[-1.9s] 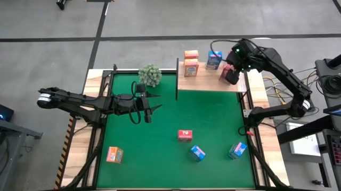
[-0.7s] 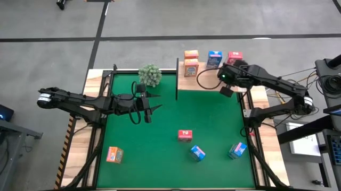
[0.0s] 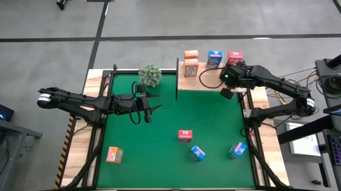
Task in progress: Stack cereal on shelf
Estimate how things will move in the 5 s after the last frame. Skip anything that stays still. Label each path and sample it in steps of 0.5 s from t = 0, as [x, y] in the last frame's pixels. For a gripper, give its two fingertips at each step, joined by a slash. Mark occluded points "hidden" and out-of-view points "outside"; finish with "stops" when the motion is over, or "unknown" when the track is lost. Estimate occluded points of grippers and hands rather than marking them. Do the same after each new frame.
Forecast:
robot's right gripper: [227, 81]/[227, 81] [224, 77]/[224, 77] [225, 76]/[225, 76] [223, 74]/[223, 74] [221, 74]/[221, 74] [221, 71]/[221, 71] [223, 72]/[223, 72] [225, 71]/[225, 71] [226, 70]/[226, 70] [224, 70]/[224, 70] [233, 80]/[233, 80]

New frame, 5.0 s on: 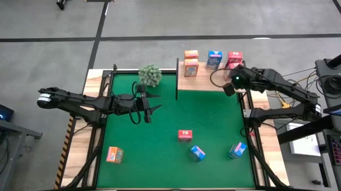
robot's left gripper: [161, 96]/[162, 104] [161, 96]/[162, 104] [161, 96]/[162, 104] [161, 96]/[162, 104] [161, 96]/[162, 104] [162, 99]/[163, 107] [169, 115]/[169, 123] [170, 128]/[169, 136] stops
robot's right gripper: [233, 80]/[233, 80] [232, 77]/[232, 77] [230, 75]/[230, 75] [232, 76]/[232, 76] [230, 76]/[230, 76] [213, 88]/[213, 88] [200, 105]/[200, 105] [198, 122]/[198, 122] [192, 131]/[192, 131] [189, 135]/[189, 135] [187, 138]/[187, 134]

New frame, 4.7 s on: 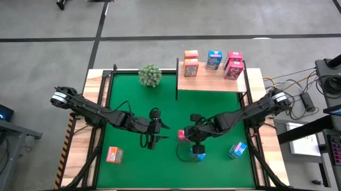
red cereal box: [185, 136] [185, 136] [185, 136] [185, 136] [187, 133] [199, 118] [217, 97] [226, 86] [229, 81] [227, 81] [225, 81]
robot's right gripper: [187, 136]/[187, 136] [186, 138]/[186, 130] [186, 141]/[186, 130] [185, 137]/[186, 132] [187, 136]/[187, 131] [202, 118]/[202, 113] [221, 96]/[222, 91] [229, 85]/[231, 80] [230, 80]/[232, 75] [227, 80]/[229, 74] [227, 80]/[231, 72]

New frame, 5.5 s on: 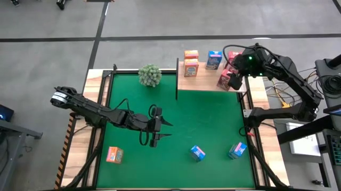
robot's left gripper: [173, 126]/[172, 134] [174, 123]/[173, 131] [175, 114]/[174, 122] [175, 107]/[174, 114] [174, 108]/[173, 116] [174, 107]/[174, 114] [174, 100]/[173, 107] stops
robot's right gripper: [227, 74]/[231, 66] [220, 75]/[222, 71] [213, 75]/[213, 75] [213, 76]/[213, 76] [220, 73]/[220, 73] [221, 76]/[221, 76] [220, 73]/[220, 73] [221, 85]/[221, 85] [223, 85]/[223, 85] [220, 87]/[220, 87] [221, 90]/[221, 90]

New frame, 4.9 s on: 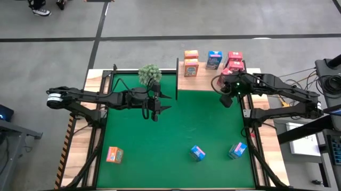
robot's right gripper: [221, 90]/[221, 90] [225, 87]/[225, 87] [232, 81]/[232, 81] [233, 82]/[233, 82] [218, 77]/[218, 77] [211, 77]/[211, 77] [216, 78]/[216, 78] [217, 78]/[217, 78] [217, 79]/[217, 79] [221, 75]/[221, 75] [223, 74]/[223, 74]

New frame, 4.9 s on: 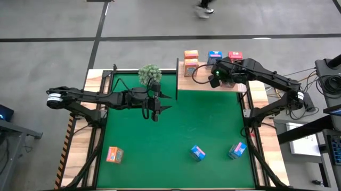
robot's left gripper: [172, 98]/[172, 106] [172, 98]/[172, 106] [172, 98]/[172, 106] [172, 98]/[172, 106] [172, 98]/[172, 106] [172, 98]/[172, 106] [172, 98]/[172, 106] [173, 107]/[172, 115] [171, 129]/[168, 137] [173, 142]/[169, 150] [174, 152]/[170, 160]
robot's right gripper: [223, 74]/[223, 74] [224, 74]/[224, 74] [225, 74]/[225, 74] [227, 72]/[227, 72] [227, 72]/[227, 72] [226, 68]/[226, 68] [203, 82]/[203, 82] [196, 122]/[196, 122] [200, 149]/[200, 149] [203, 153]/[203, 153] [199, 159]/[201, 151]

